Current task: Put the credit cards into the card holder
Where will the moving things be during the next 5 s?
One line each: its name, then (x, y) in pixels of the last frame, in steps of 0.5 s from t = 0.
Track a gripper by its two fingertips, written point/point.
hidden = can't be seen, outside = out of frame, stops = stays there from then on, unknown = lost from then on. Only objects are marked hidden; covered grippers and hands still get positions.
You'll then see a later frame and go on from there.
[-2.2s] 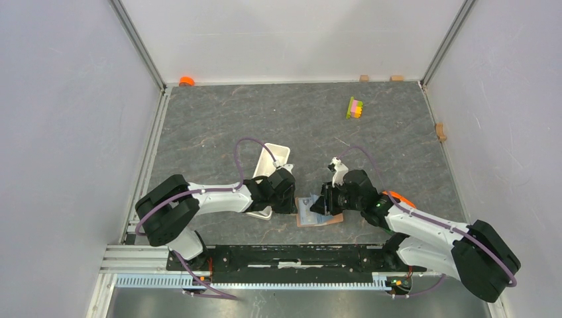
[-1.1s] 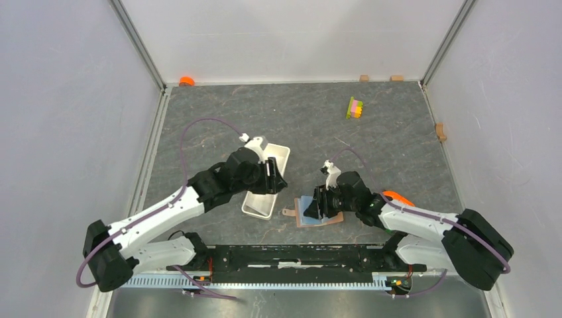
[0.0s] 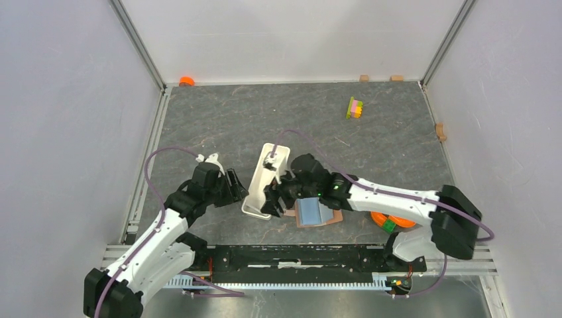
silver credit card: (258, 209) hidden hidden hidden hidden hidden (255, 213) (260, 194) (313, 200) (327, 207) (326, 209)
robot's left gripper: (234, 196)/(247, 192) (236, 192)/(245, 189) (237, 193)/(245, 190) (237, 193)/(244, 190) (237, 193)/(244, 190) (237, 193)/(244, 191) (237, 193)/(244, 190) (236, 187)/(242, 185) (263, 182)/(269, 182) (300, 203)/(310, 204) (299, 209)/(308, 211)
robot's right gripper: (262, 209)/(271, 193) (251, 207)/(258, 197) (253, 210)/(259, 203) (252, 210)/(255, 206) (251, 210)/(252, 208) (250, 209)/(250, 209) (248, 207)/(248, 207) (252, 189)/(252, 189) (319, 183)/(319, 183) (330, 201)/(330, 201) (327, 202)/(327, 202)

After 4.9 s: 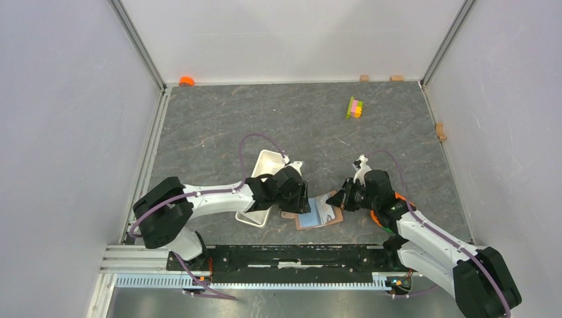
silver credit card: (327, 208) (326, 210) (327, 210) (325, 211) (324, 214) (322, 215) (320, 215) (316, 215) (313, 214) stops
robot's left gripper: (301, 208)/(310, 210) (298, 211)/(306, 212) (297, 213)/(302, 213) (298, 213)/(301, 213) (298, 213)/(301, 213) (299, 212)/(301, 213) (299, 212)/(301, 213) (300, 212)/(301, 212) (296, 208)/(305, 209) (285, 203)/(301, 204) (282, 205)/(299, 206)
robot's right gripper: (327, 201)/(327, 201) (327, 205)/(327, 205) (325, 205)/(325, 205) (322, 202)/(322, 202) (318, 207)/(318, 207) (320, 205)/(326, 205) (319, 214)/(324, 214) (312, 220)/(317, 219) (309, 208)/(321, 205) (325, 198)/(344, 195) (331, 208)/(338, 207)

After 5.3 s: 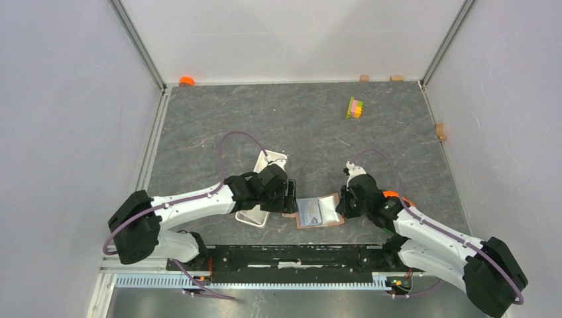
robot's left gripper: (280, 207)/(297, 209) (280, 214)/(292, 215) (286, 214)/(286, 215) (293, 205)/(293, 205) (314, 206)/(314, 206) (330, 207)/(331, 207) (321, 198)/(339, 204) (293, 196)/(312, 200) (308, 202)/(322, 205) (309, 202)/(324, 204) (307, 196)/(323, 197)
robot's right gripper: (338, 209)/(338, 209) (338, 209)/(338, 209) (337, 209)/(337, 209) (324, 213)/(324, 213) (320, 213)/(330, 212) (337, 196)/(356, 199) (337, 191)/(357, 191) (320, 205)/(337, 199) (311, 213)/(327, 205) (318, 215)/(331, 212) (328, 213)/(328, 213)

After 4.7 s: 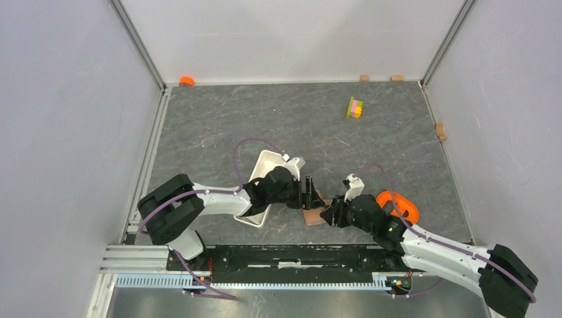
brown leather card holder: (315, 207) (315, 206) (315, 206) (315, 206) (314, 206) (320, 203) (324, 203) (324, 203) (325, 197) (318, 191) (311, 200)
robot's left gripper: (310, 202)/(324, 203) (302, 199)/(317, 197) (299, 209)/(310, 205) (300, 211)/(308, 209) (299, 212)/(305, 210) (299, 210)/(308, 208) (306, 210)/(314, 208) (314, 206)/(321, 204) (320, 201)/(320, 201) (310, 189)/(310, 189) (304, 202)/(304, 202)
robot's right gripper: (321, 214)/(328, 212) (330, 213)/(330, 213) (326, 212)/(332, 212) (321, 209)/(330, 209) (318, 209)/(327, 208) (323, 210)/(323, 210) (329, 209)/(329, 209) (332, 210)/(332, 210) (330, 206)/(337, 207) (316, 174)/(335, 163) (310, 196)/(312, 190)

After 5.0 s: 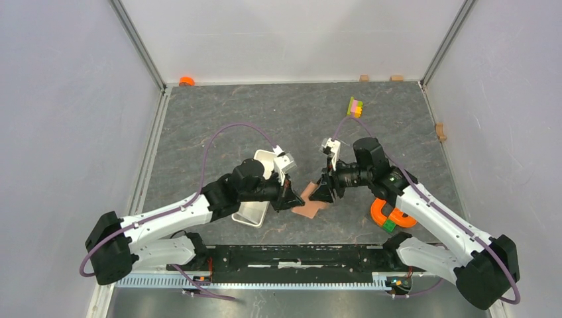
brown leather card holder: (311, 200) (320, 190) (317, 203) (310, 214) (310, 214) (310, 214) (309, 214) (309, 206) stops
robot's left gripper: (304, 202)/(304, 202) (276, 174)/(294, 182) (264, 182)/(282, 179) (269, 191)/(288, 188) (291, 202)/(309, 204) (291, 209)/(308, 212) (293, 211)/(308, 214) (297, 212)/(308, 214) (297, 208)/(309, 209) (295, 204)/(305, 204) (297, 203)/(305, 202)
robot's right gripper: (310, 196)/(313, 188) (320, 184)/(320, 184) (316, 199)/(316, 198) (301, 215)/(317, 194) (321, 210)/(336, 205) (329, 223)/(336, 223) (330, 222)/(330, 222) (324, 202)/(324, 202) (320, 202)/(320, 202) (317, 203)/(317, 203) (316, 199)/(316, 199)

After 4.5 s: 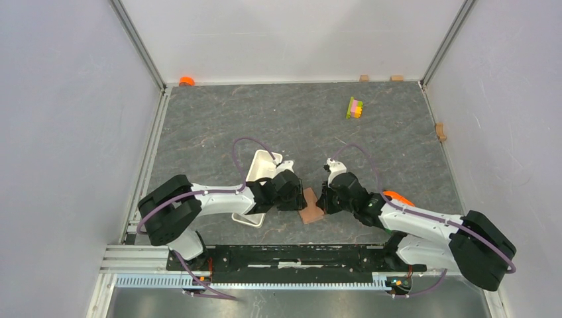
robot's left gripper: (295, 204)/(305, 204) (297, 203)/(305, 202) (298, 202)/(305, 202) (299, 201)/(306, 201) (300, 201)/(306, 201) (300, 201)/(306, 201) (300, 201)/(307, 201) (300, 201)/(307, 201) (300, 201)/(307, 201) (298, 203)/(307, 202) (296, 170)/(309, 169)

